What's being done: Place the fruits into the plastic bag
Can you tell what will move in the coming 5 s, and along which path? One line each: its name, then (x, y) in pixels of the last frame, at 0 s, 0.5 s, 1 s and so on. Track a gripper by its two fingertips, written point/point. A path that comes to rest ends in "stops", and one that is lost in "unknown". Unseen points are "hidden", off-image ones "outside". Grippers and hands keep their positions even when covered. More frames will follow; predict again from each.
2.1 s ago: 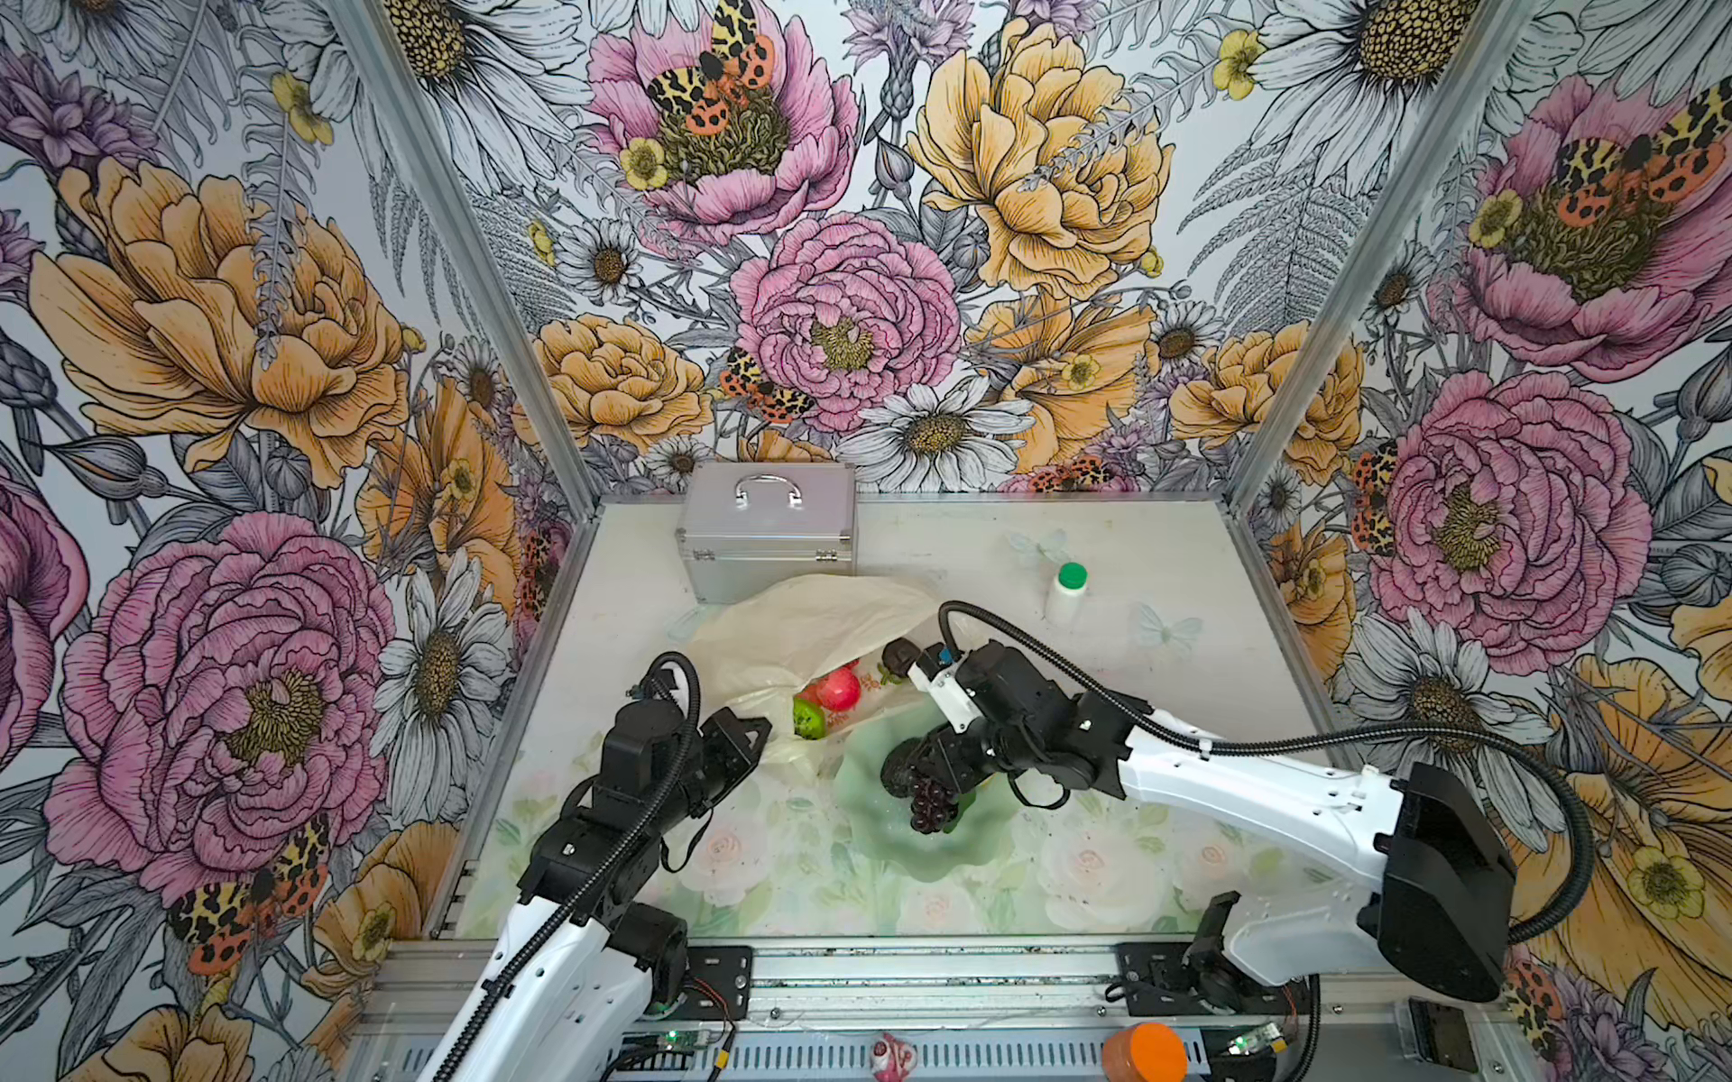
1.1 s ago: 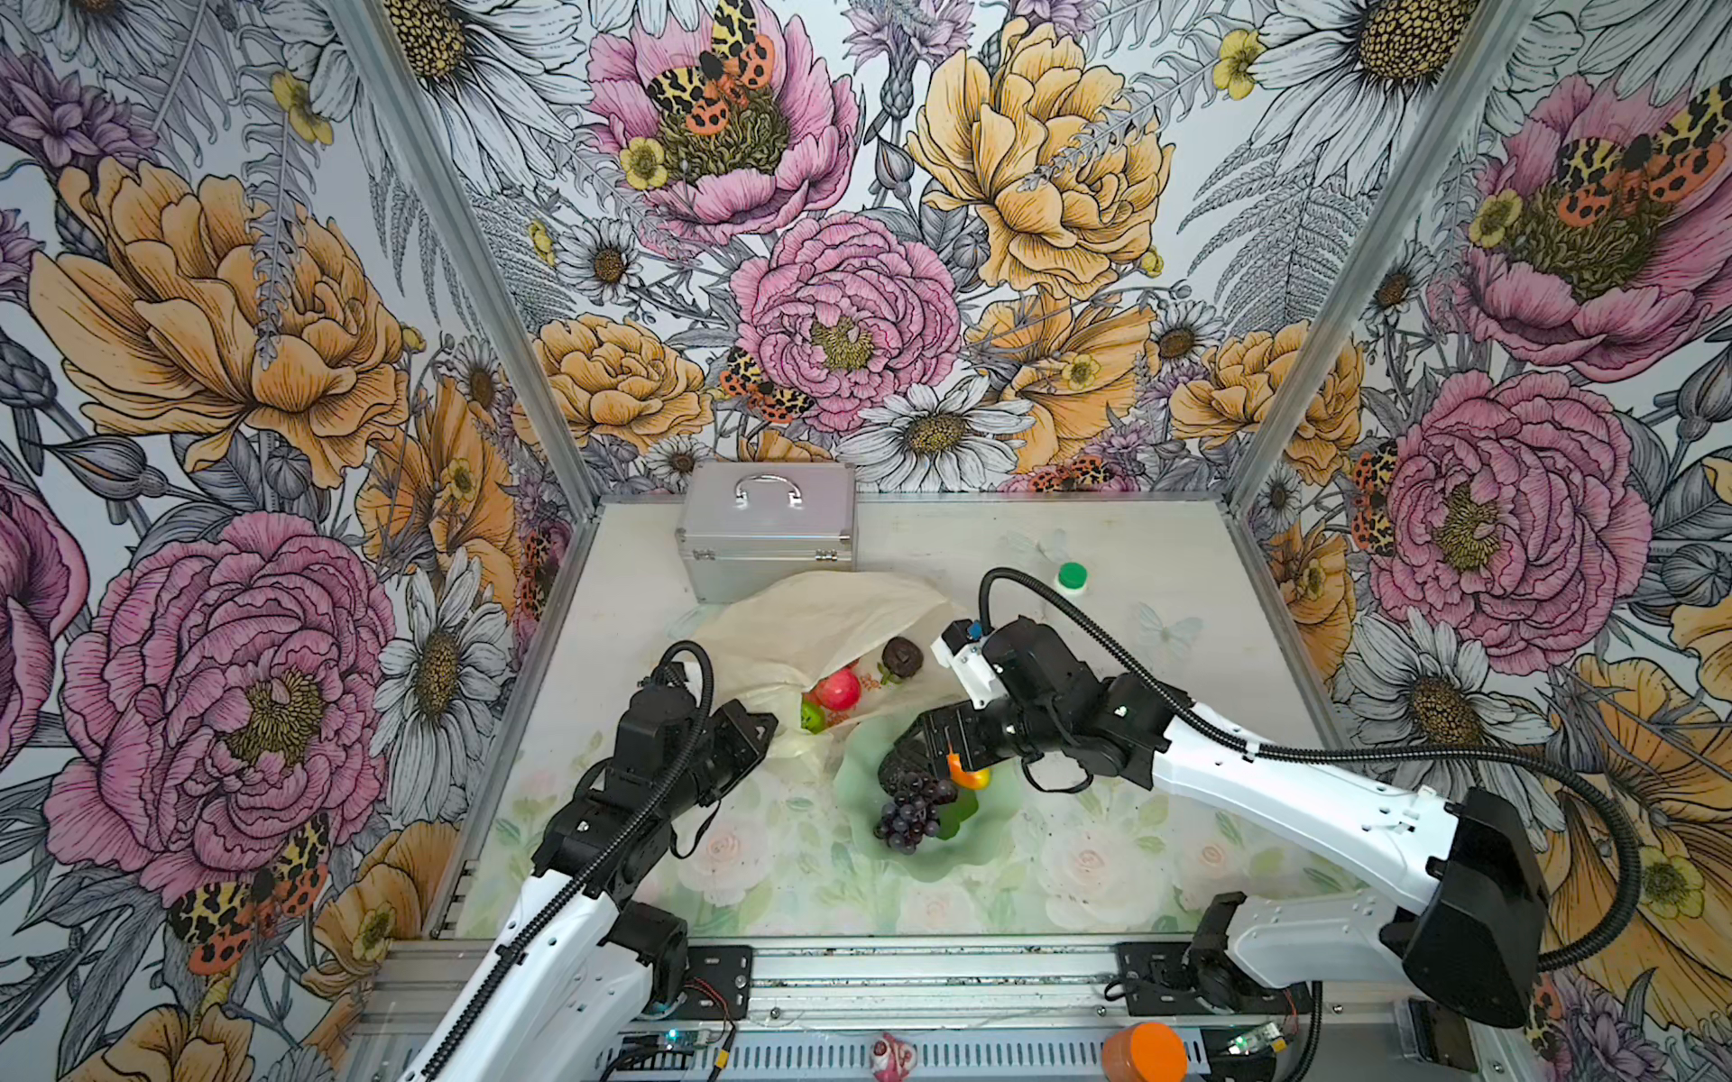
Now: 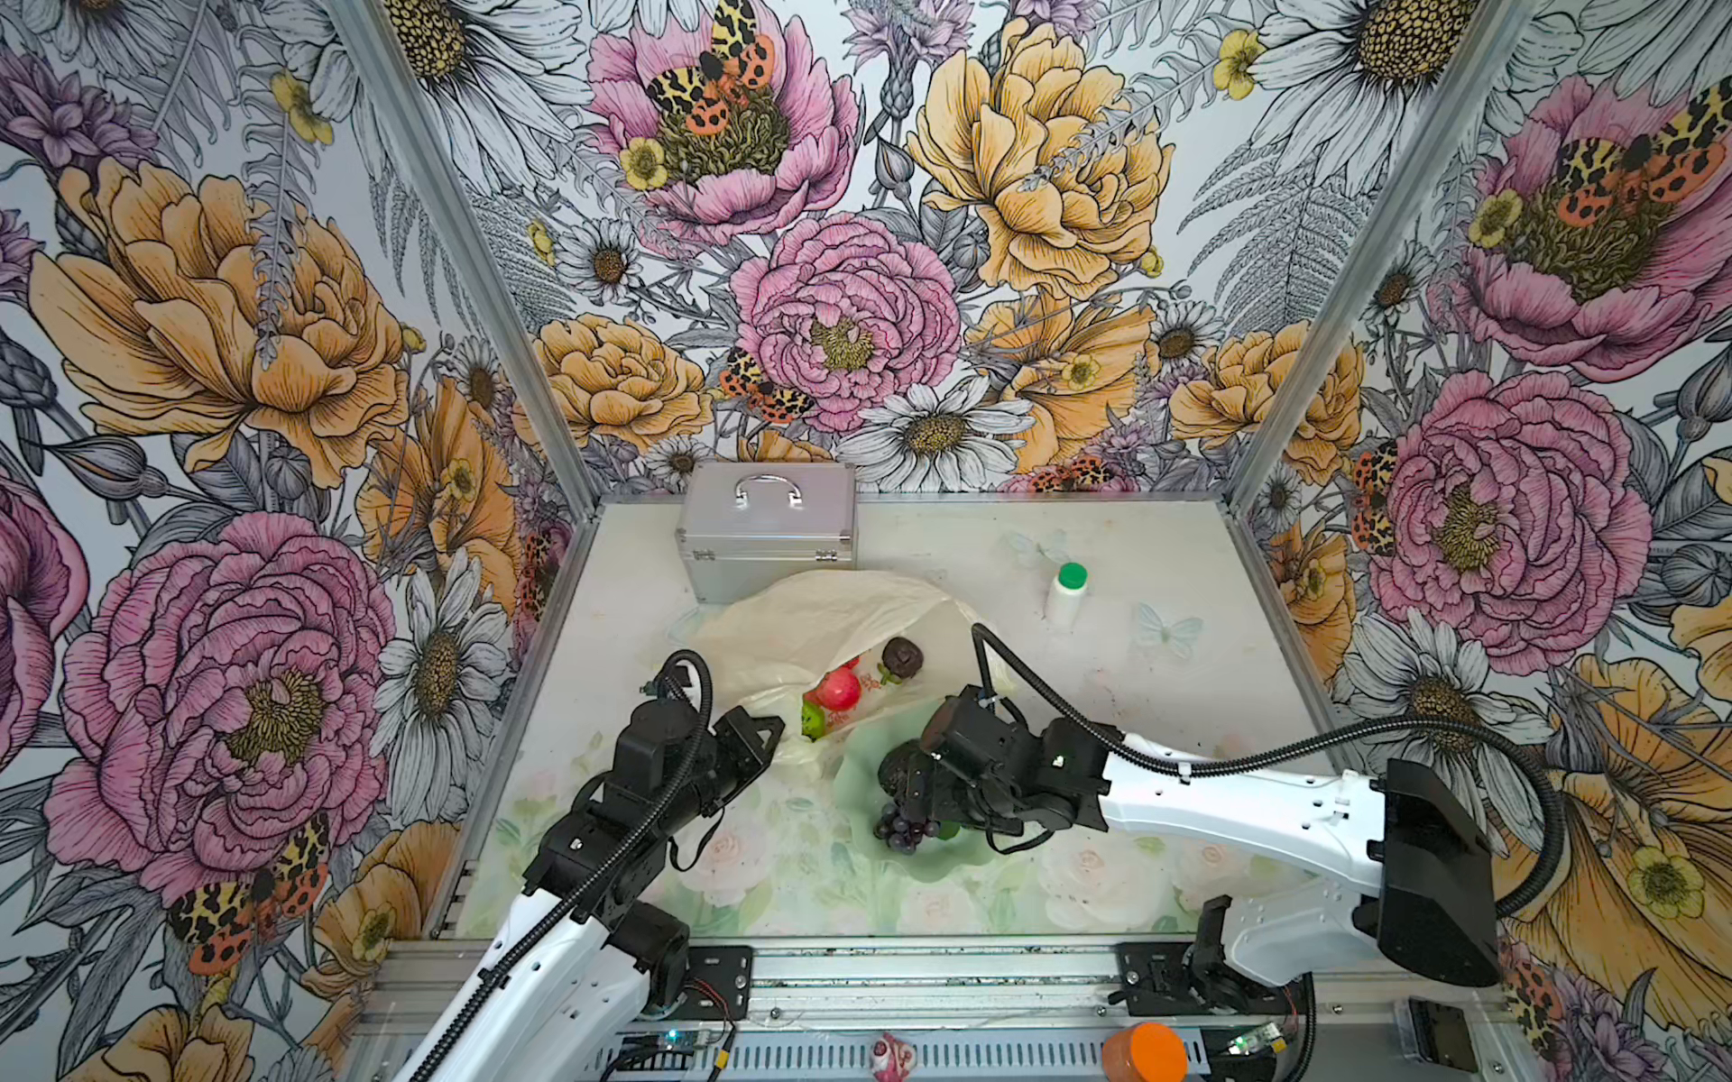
purple grape bunch: (917, 811) (914, 810) (909, 802) (905, 792) (931, 768) (931, 701) (890, 655) (871, 649) stops
robot's left gripper: (781, 725)/(783, 724) (792, 735)/(794, 734) (791, 737)/(792, 736) (789, 739)/(791, 738) (784, 736)/(785, 735) (790, 722)/(791, 721) (799, 705)/(800, 703) (815, 674)/(816, 673) (816, 674)/(818, 673) (812, 684)/(813, 682) (811, 687)/(812, 686)
robot's right gripper: (904, 795)/(969, 806) (890, 807)/(958, 820) (874, 804)/(930, 818) (882, 797)/(905, 800) (922, 781)/(941, 783) (915, 715)/(933, 718) (870, 664)/(888, 668) (847, 656)/(862, 662) (845, 636)/(865, 648) (843, 632)/(886, 657) (866, 616)/(912, 636)

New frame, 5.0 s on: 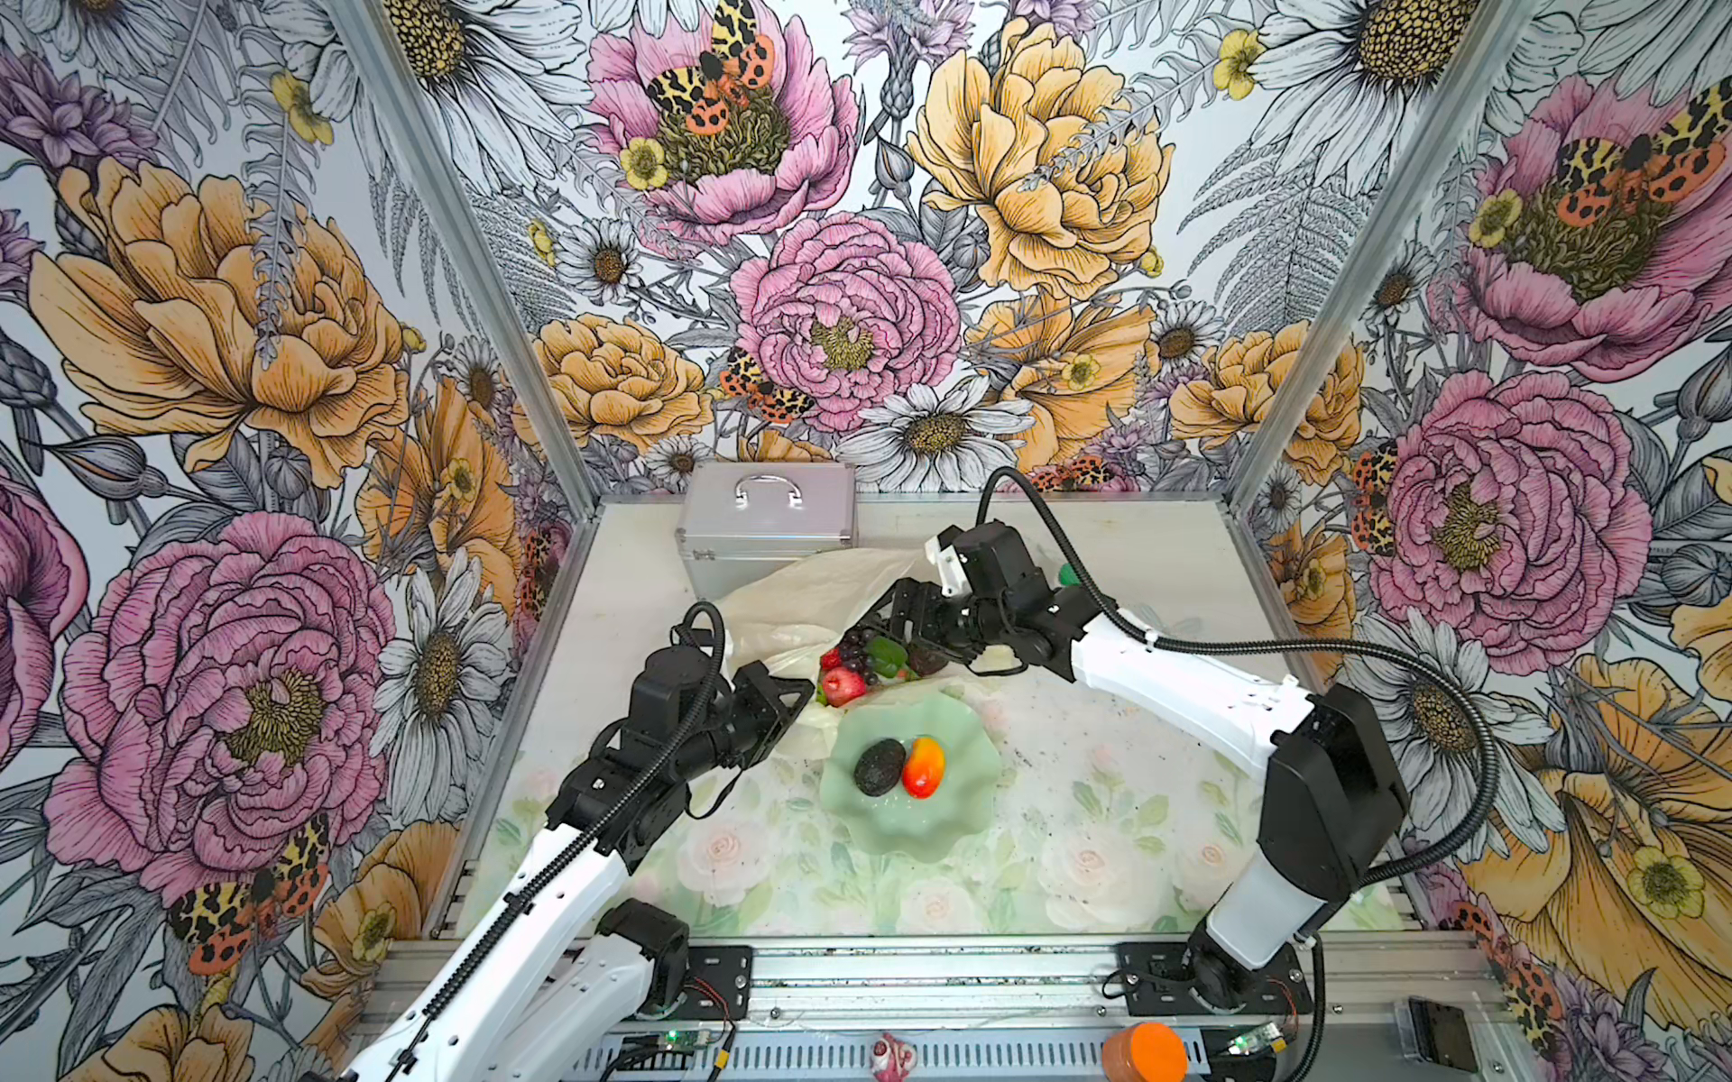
orange-red mango: (923, 766) (923, 766) (923, 766) (923, 765) (926, 762) (930, 756) (937, 743) (935, 697) (905, 663) (896, 663) (891, 657)
robot's right gripper: (866, 616)/(912, 636) (919, 715)/(969, 727) (915, 780)/(966, 785) (906, 776)/(955, 780) (911, 765)/(950, 769) (916, 758)/(947, 761) (927, 752)/(957, 755) (928, 693)/(955, 698) (894, 668)/(921, 673) stops

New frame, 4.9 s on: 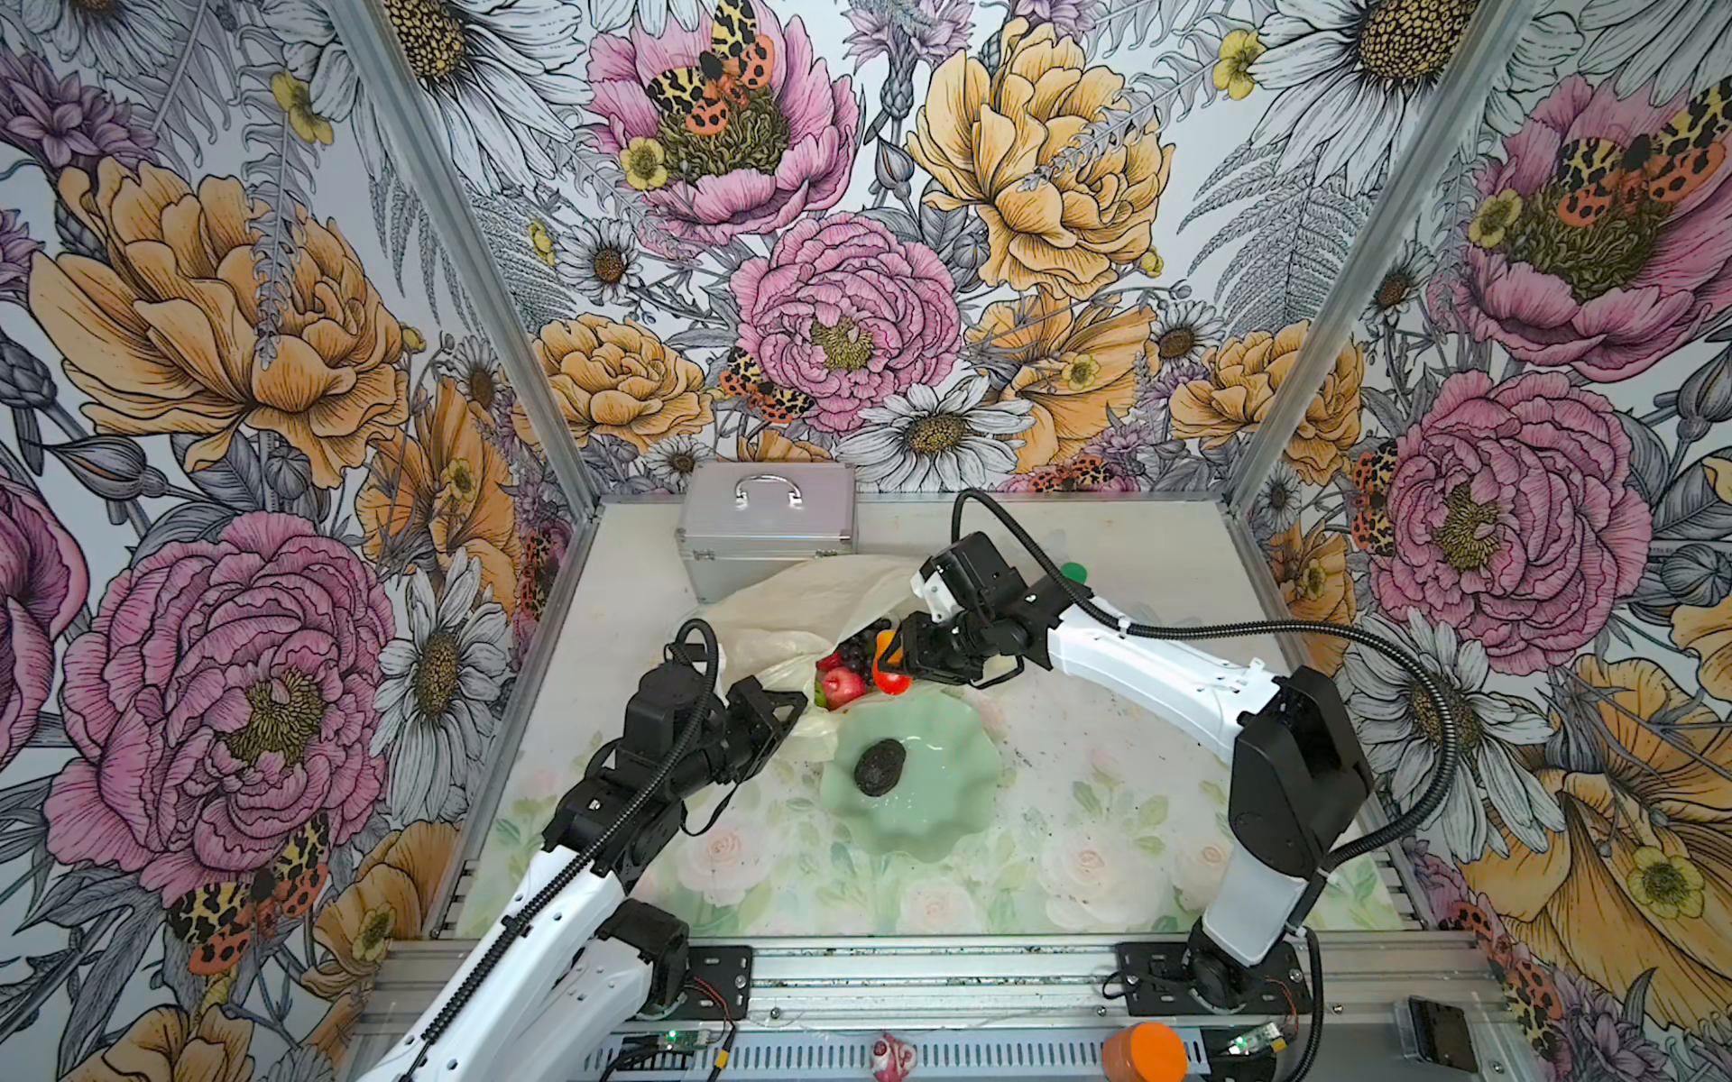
orange-red mango: (890, 660) (896, 644) (912, 617) (914, 614) (904, 616) (910, 634) hidden (923, 641) stops
robot's right gripper: (883, 663)/(909, 670) (888, 640)/(913, 648) (902, 610)/(937, 624) (888, 592)/(943, 615) (890, 572)/(945, 595) (893, 648)/(946, 664) (842, 701)/(875, 704) (790, 598)/(793, 608) (928, 573)/(960, 540) (959, 579)/(1011, 566) (868, 713)/(945, 686)

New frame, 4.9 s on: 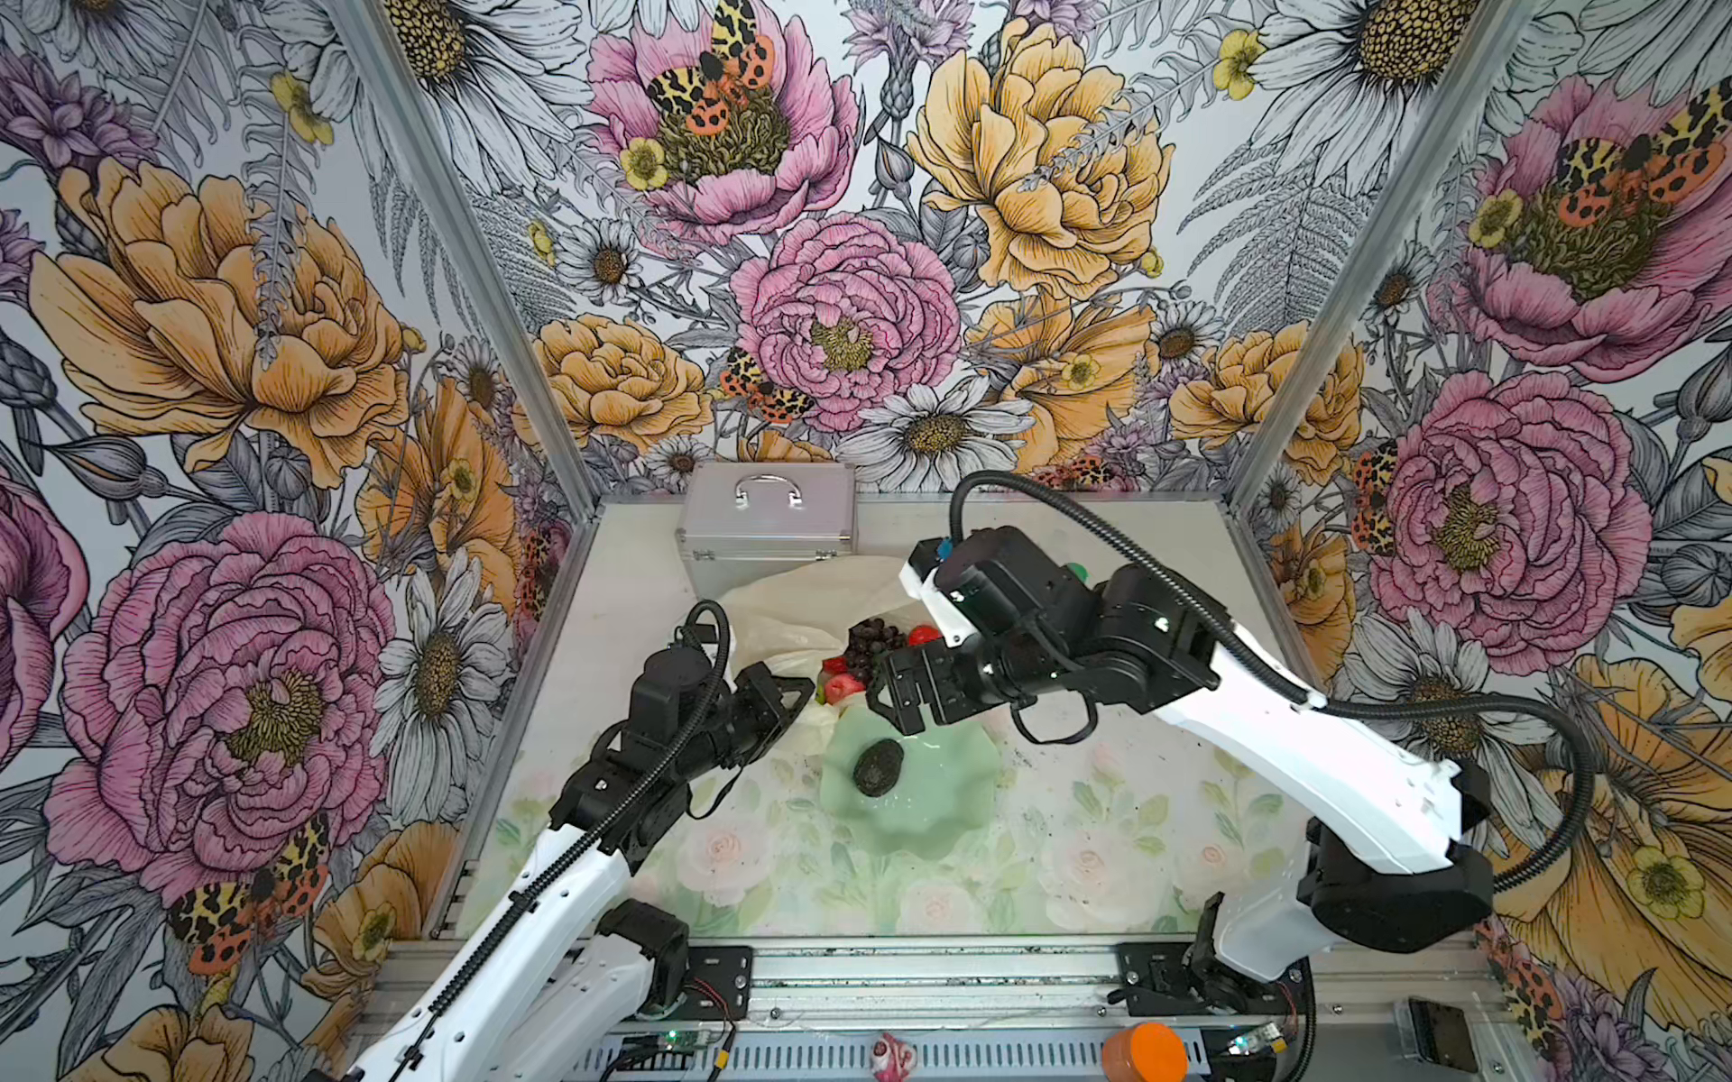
dark avocado: (880, 766) hidden (880, 766) (880, 766) (880, 766) (880, 766) (890, 757) (881, 703) (858, 676) (835, 671) (818, 669)
robot's right gripper: (872, 698)/(948, 673) (845, 774)/(921, 740) (851, 791)/(925, 761) (853, 771)/(922, 751) (850, 773)/(913, 756) (862, 779)/(914, 767) (881, 773)/(917, 765) (888, 728)/(923, 725) (812, 665)/(844, 664) (799, 660)/(847, 657) (800, 651)/(847, 648)

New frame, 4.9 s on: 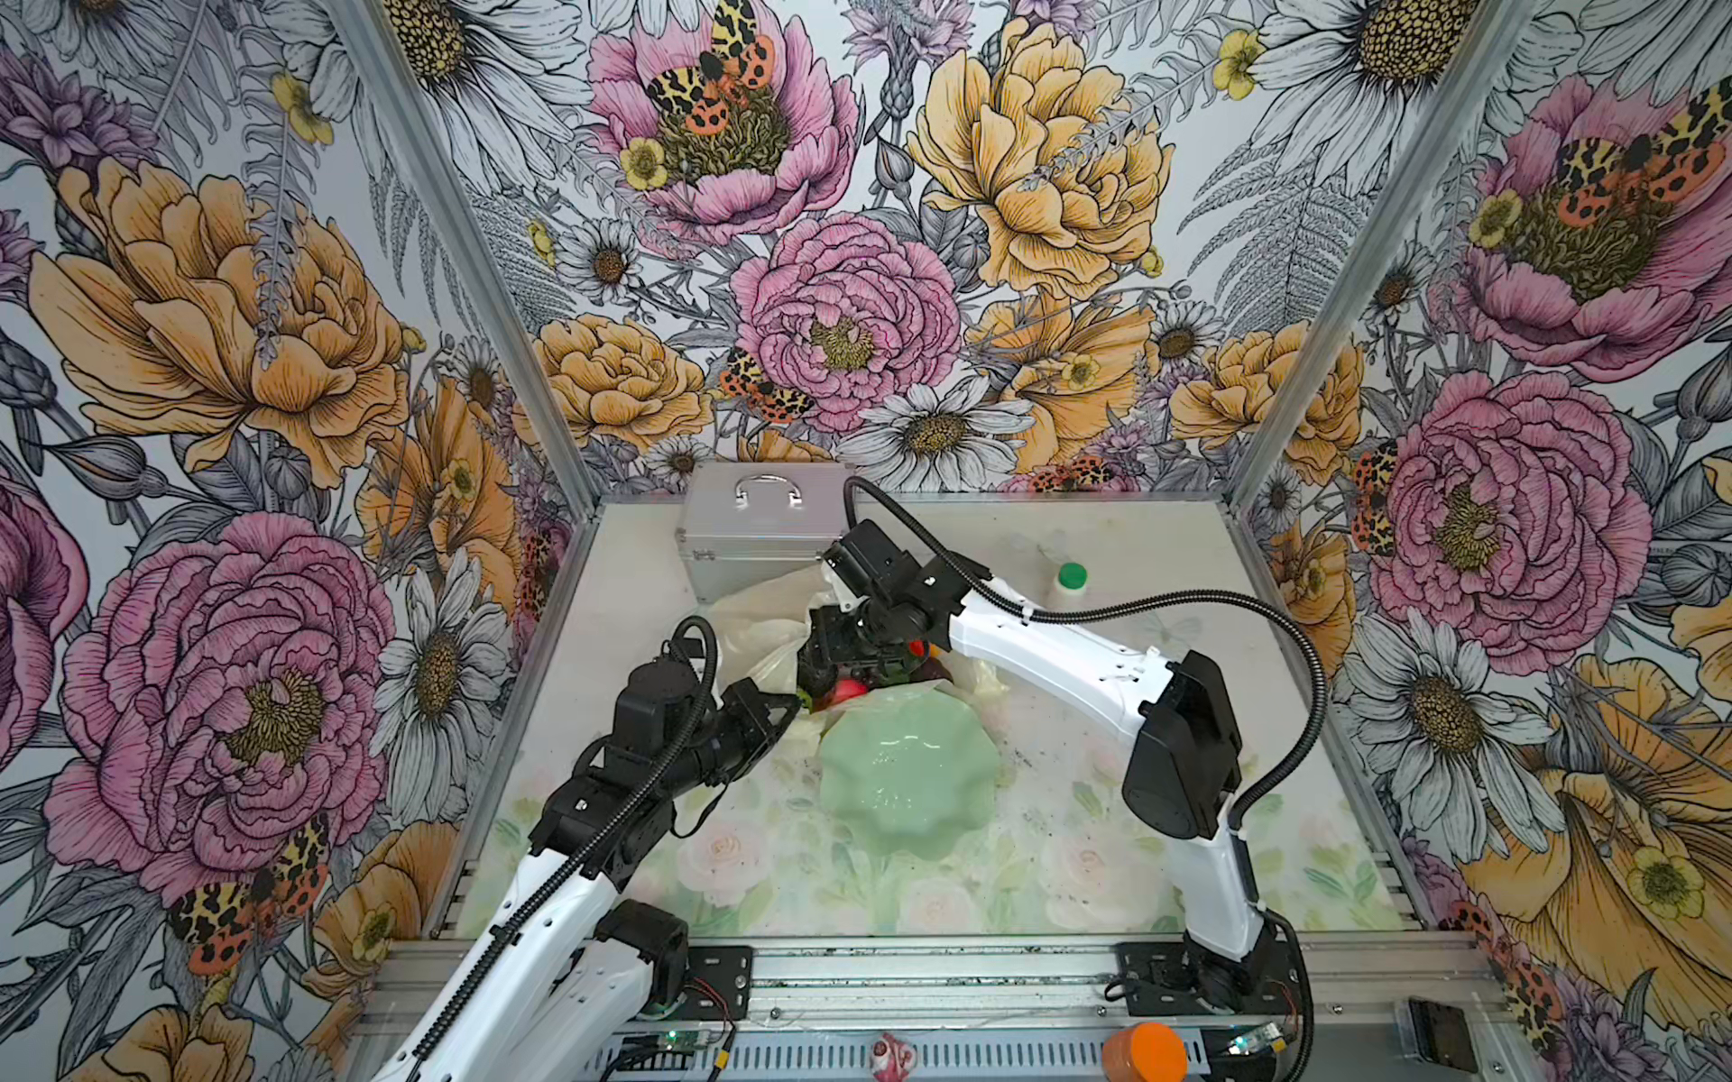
cream plastic bag: (855, 649) (855, 649) (855, 649) (855, 649) (855, 649) (857, 646) (869, 614) (893, 555) (939, 579) (977, 592) (993, 614)
purple grape bunch: (874, 652) (873, 651) (871, 649) (871, 649) (871, 649) (871, 649) (871, 649) hidden (934, 595) (991, 603) (1001, 619)
orange-red mango: (923, 641) (923, 641) (923, 641) (923, 641) (923, 641) (921, 639) (917, 633) hidden hidden (974, 617) (977, 625)
dark avocado: (817, 668) (819, 672) (820, 676) (820, 676) (822, 678) (822, 677) (820, 671) hidden hidden hidden (931, 641)
red apple: (847, 692) (847, 692) (847, 692) (847, 692) (847, 692) (847, 692) hidden hidden hidden (944, 609) (942, 614)
green pear: (809, 698) (809, 699) (809, 701) (809, 701) hidden hidden hidden hidden hidden hidden (907, 622)
robot's left gripper: (797, 703)/(798, 701) (796, 704)/(797, 702) (796, 704)/(797, 702) (796, 707)/(797, 706) (798, 712)/(799, 711) (799, 714)/(801, 712) (778, 586)/(779, 585) (803, 456)/(804, 454) (874, 488)/(875, 487) (847, 517)/(884, 481) (769, 560)/(822, 524)
robot's right gripper: (800, 655)/(847, 652) (808, 616)/(857, 609) (910, 580)/(967, 566) (999, 626)/(1054, 626) (974, 648)/(1024, 651) (940, 663)/(986, 665) (978, 515)/(979, 515) (975, 410)/(976, 410) (1035, 446)/(1036, 446) (1062, 469)/(1103, 485) (1093, 528)/(1157, 563)

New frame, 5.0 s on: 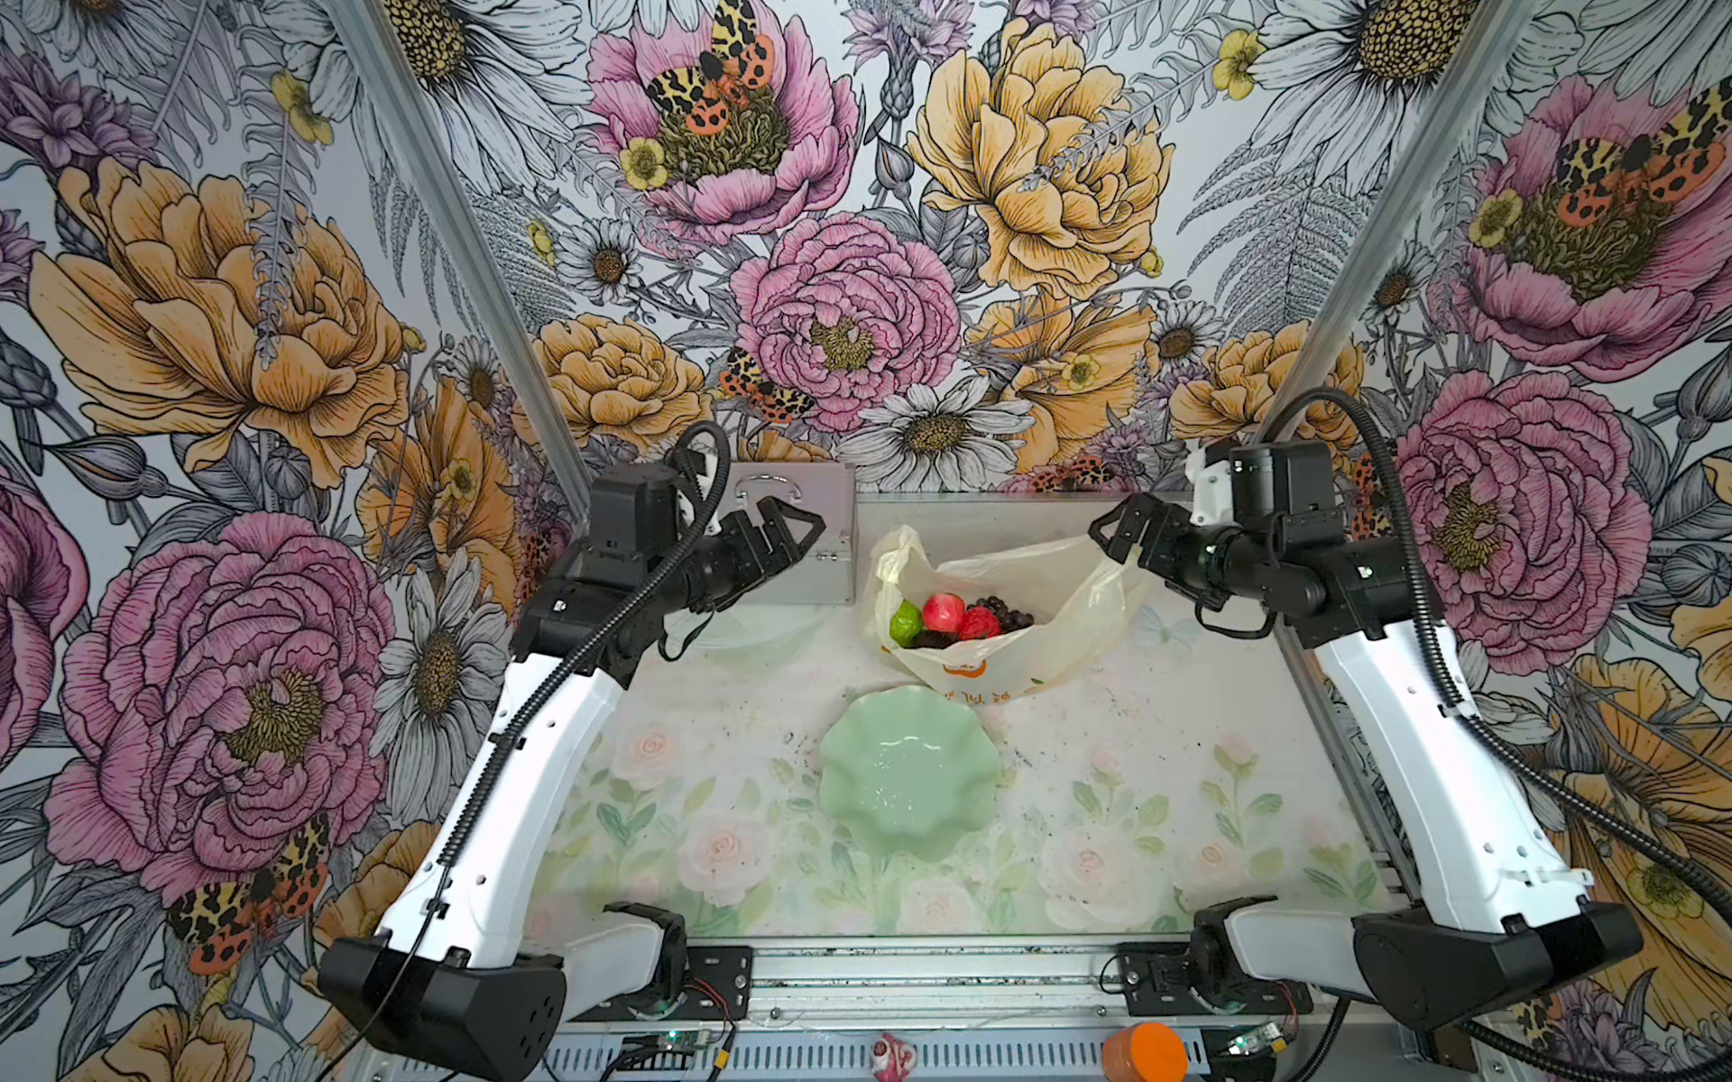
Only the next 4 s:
robot's left gripper: (769, 560)/(822, 524) (718, 590)/(772, 553) (637, 603)/(707, 584) (557, 695)/(636, 657) (574, 704)/(648, 664) (606, 699)/(675, 668) (646, 637)/(714, 626) stops
robot's right gripper: (1093, 528)/(1157, 563) (1126, 536)/(1191, 575) (1185, 524)/(1261, 542) (1205, 619)/(1291, 642) (1176, 659)/(1249, 684) (1173, 619)/(1243, 643) (1154, 636)/(1224, 653) (1140, 619)/(1208, 631) (1137, 625)/(1206, 636)

